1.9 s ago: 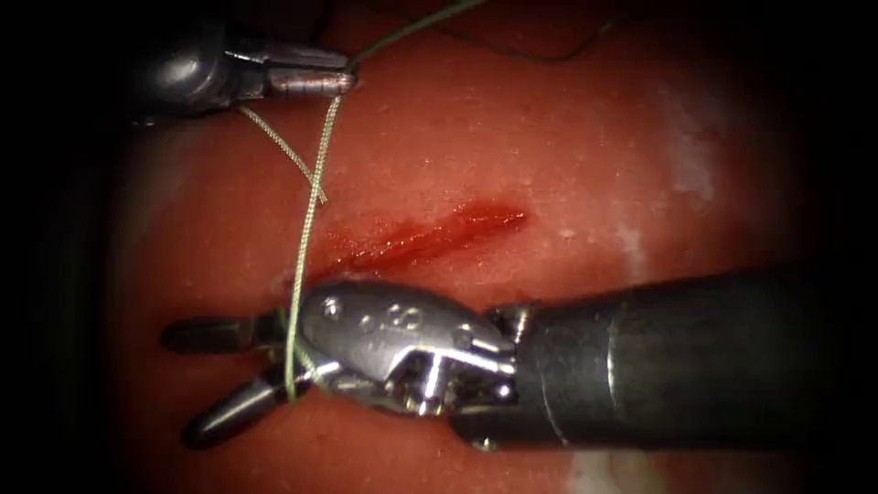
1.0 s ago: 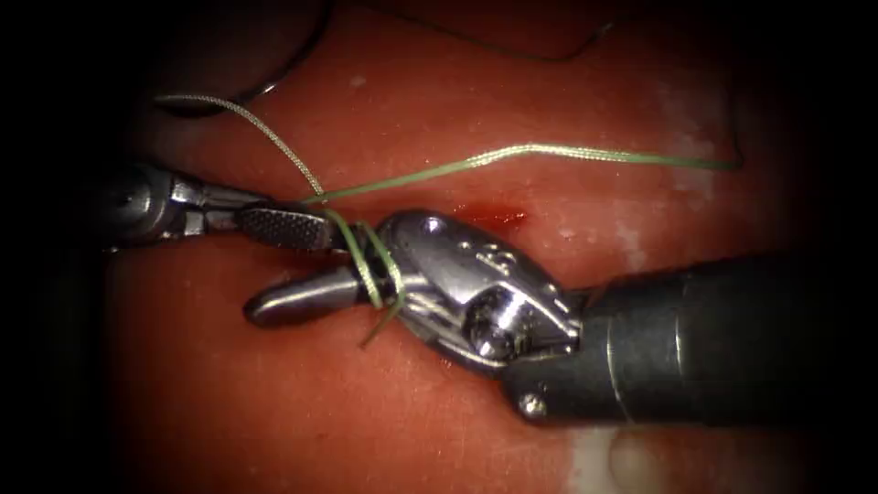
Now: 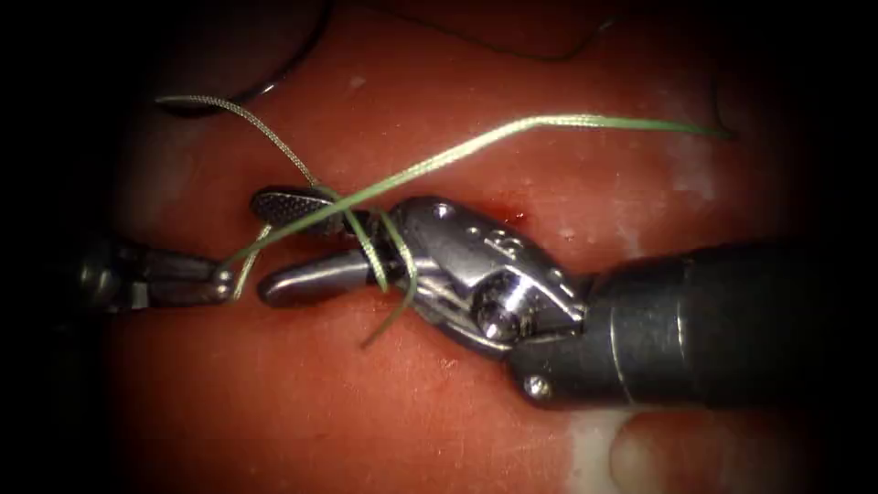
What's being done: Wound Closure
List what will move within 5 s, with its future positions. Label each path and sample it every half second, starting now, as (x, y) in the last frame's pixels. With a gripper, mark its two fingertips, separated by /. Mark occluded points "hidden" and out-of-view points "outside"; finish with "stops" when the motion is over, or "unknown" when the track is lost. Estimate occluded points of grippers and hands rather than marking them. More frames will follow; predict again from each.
green suture thread: (391, 185) (398, 220) (398, 213) (383, 169) (365, 143) (348, 133) (342, 144) (340, 167) (338, 190) (337, 207) (347, 217)
left gripper: (235, 270)/(233, 290) (251, 306)/(248, 328) (272, 295)/(268, 317) (254, 239)/(251, 258) (247, 209)/(245, 226) (243, 204)/(241, 220) outside outside outside outside outside
right gripper: (252, 203)/(261, 292) (263, 180)/(266, 263) (251, 136)/(214, 211) (242, 108)/(201, 183) (227, 87)/(185, 161) (213, 79)/(173, 148) (230, 106)/(197, 162) (265, 153)/(242, 192) (300, 200)/(287, 223) (316, 245)/(307, 260) (332, 275)/(324, 292)

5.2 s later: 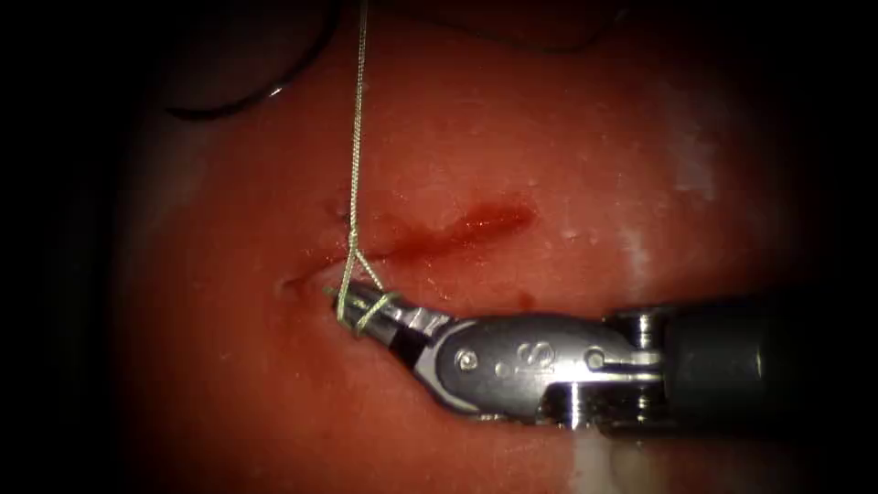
green suture thread: (354, 220) (346, 225) (340, 215) (342, 220) (347, 230) (347, 239) (344, 247) (340, 247) (336, 247) (332, 246) (325, 242)
right gripper: (342, 284)/(333, 302) (355, 355)/(346, 374) (347, 352)/(339, 374) (328, 368)/(320, 389) (308, 393)/(300, 414) (283, 413)/(275, 435) (263, 422)/(254, 451) (274, 406)/(264, 464) (285, 389)/(274, 476) (277, 351)/(264, 458) (194, 227)/(177, 320)

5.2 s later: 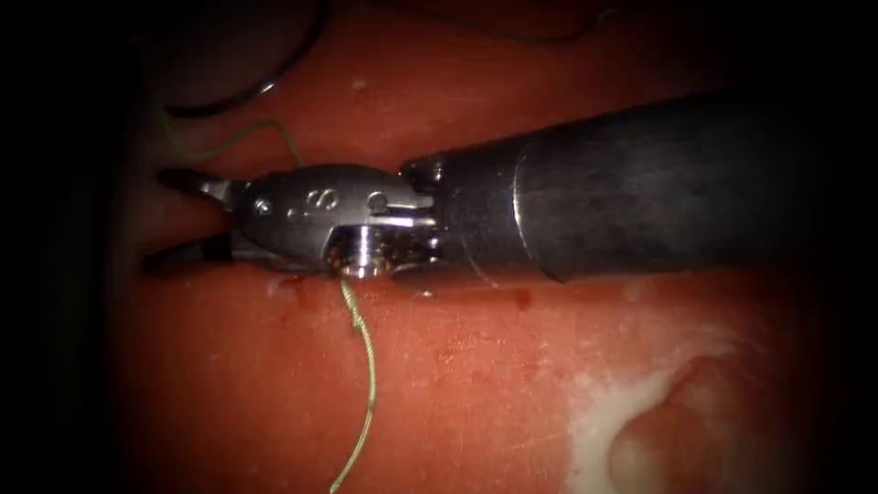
green suture thread: (322, 240) (309, 199) (329, 199) (329, 194) (325, 204) (335, 220) (361, 220) (378, 221) (384, 226) (389, 231) (404, 251)
left gripper: outside (139, 231)/(141, 258) (180, 204)/(185, 228) (186, 198)/(191, 219) (200, 175)/(207, 194) (228, 147)/(233, 166) (264, 166)/(269, 183) (254, 202)/(258, 220) (252, 223)/(255, 241) (250, 244)/(253, 262) outside
right gripper: (160, 177)/(143, 265) (171, 110)/(155, 170) (251, 106)/(226, 156) (233, 96)/(220, 186) (216, 116)/(213, 226) (240, 164)/(252, 268) (248, 220)/(279, 306) (267, 314)/(323, 381) (292, 375)/(331, 419) (317, 437)/(340, 457) (321, 423)/(338, 435)

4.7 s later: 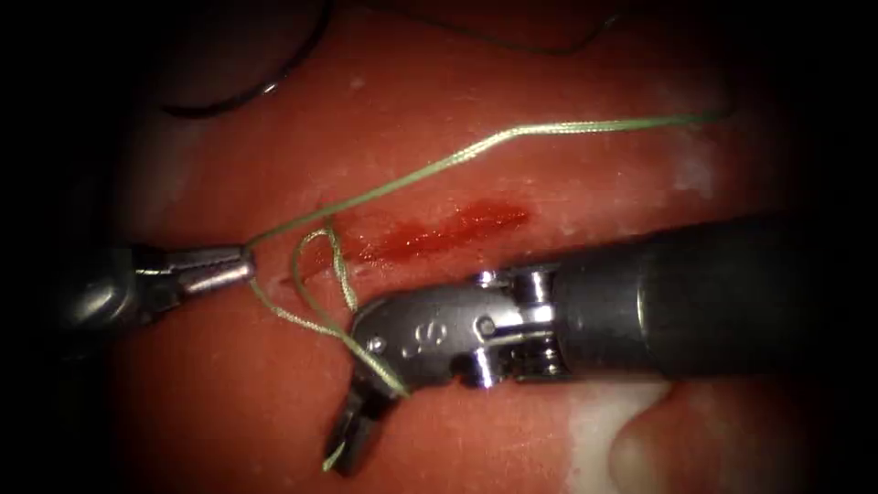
green suture thread: (391, 233) (412, 262) (433, 291) (448, 301) (452, 280) (457, 259) (463, 256) (472, 277) (473, 288) (473, 296) (473, 302)
left gripper: (250, 252)/(252, 270) outside outside outside outside outside outside outside outside outside (409, 312)/(419, 366)
right gripper: (327, 461)/(343, 472) (318, 398)/(335, 411) (310, 335)/(327, 350) (303, 284)/(321, 299) (300, 249)/(317, 264) (297, 214)/(312, 228) (301, 196)/(317, 209) (317, 201)/(333, 214) (317, 205)/(334, 220) (313, 209)/(330, 225) (309, 213)/(327, 230)

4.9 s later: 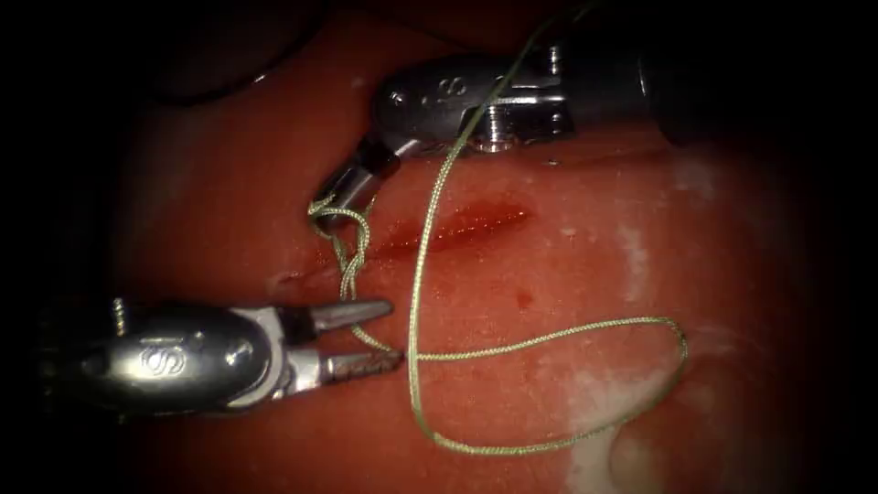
green suture thread: (473, 302) (473, 302) (487, 302) (487, 302) (460, 316) (364, 274) (388, 274) (401, 274) (406, 274) (400, 273) (359, 268)
left gripper: (392, 307)/(402, 360) (475, 331)/(488, 391) (532, 325)/(550, 397) (550, 310)/(567, 376) (535, 372)/(536, 390) outside outside outside outside outside outside
right gripper: (310, 213)/(328, 229) (307, 215)/(325, 232) (307, 217)/(325, 233) (309, 222)/(327, 239) (307, 224)/(327, 240) (314, 222)/(331, 240) (302, 212)/(319, 229) (292, 202)/(308, 219) (283, 192)/(297, 208) (276, 181)/(289, 198) (305, 135)/(327, 178)

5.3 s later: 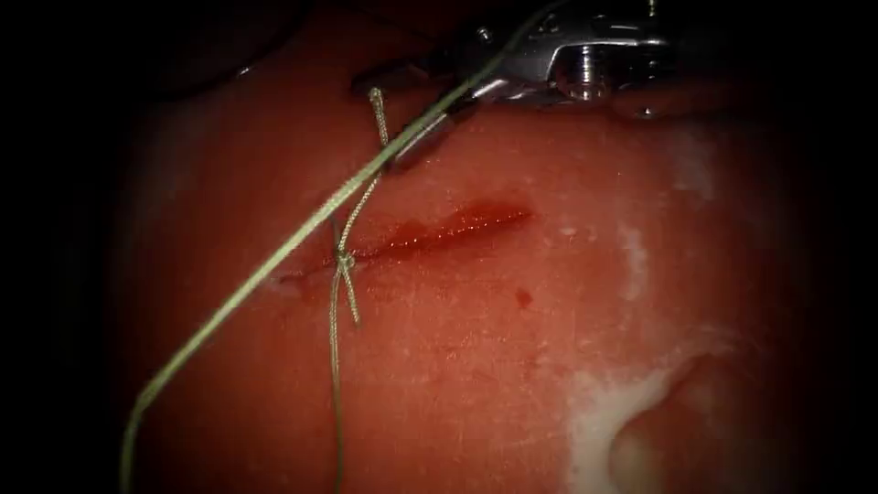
green suture thread: (322, 268) (295, 329) (295, 288) (291, 258) (286, 233) (281, 235) (281, 238) (295, 235) (316, 219) (312, 213) (309, 213)
left gripper: outside (284, 414)/(283, 445) (279, 280)/(280, 313) (269, 218)/(270, 247) (257, 182)/(257, 205) (278, 232)/(277, 252) (338, 270)/(336, 290) (397, 275)/(394, 295) (426, 233)/(423, 251) (421, 225)/(418, 242) (420, 229)/(417, 247)
right gripper: (353, 85)/(390, 167) (479, 126)/(495, 221) (398, 169)/(413, 277) (290, 221)/(299, 280) (206, 266)/(209, 286) (233, 249)/(231, 283) (272, 205)/(262, 266) (339, 166)/(317, 231) (418, 135)/(381, 178) (414, 130)/(374, 160) (399, 134)/(359, 156)

